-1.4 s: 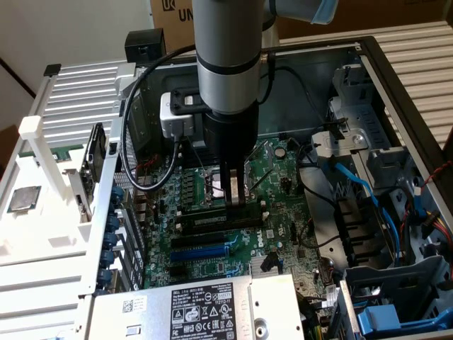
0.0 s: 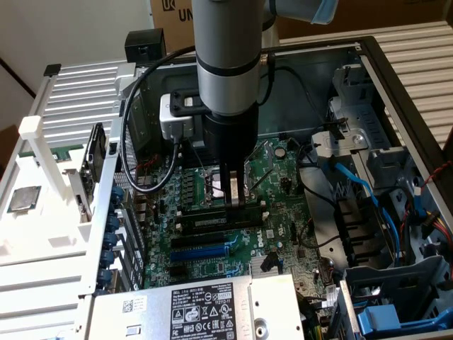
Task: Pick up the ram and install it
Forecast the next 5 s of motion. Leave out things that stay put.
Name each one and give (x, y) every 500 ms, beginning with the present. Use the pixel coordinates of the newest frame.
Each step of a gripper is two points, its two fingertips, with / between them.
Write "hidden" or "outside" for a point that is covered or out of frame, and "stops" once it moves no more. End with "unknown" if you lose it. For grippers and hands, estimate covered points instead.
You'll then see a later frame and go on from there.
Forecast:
black robot gripper: (233, 222)/(232, 218) (232, 220)/(231, 216) (231, 218)/(231, 213) (231, 216)/(230, 211) (230, 214)/(229, 210) (230, 214)/(229, 210) (230, 214)/(229, 210) (230, 214)/(229, 210) (229, 213)/(228, 210) (227, 213)/(226, 209) (225, 212)/(225, 208)

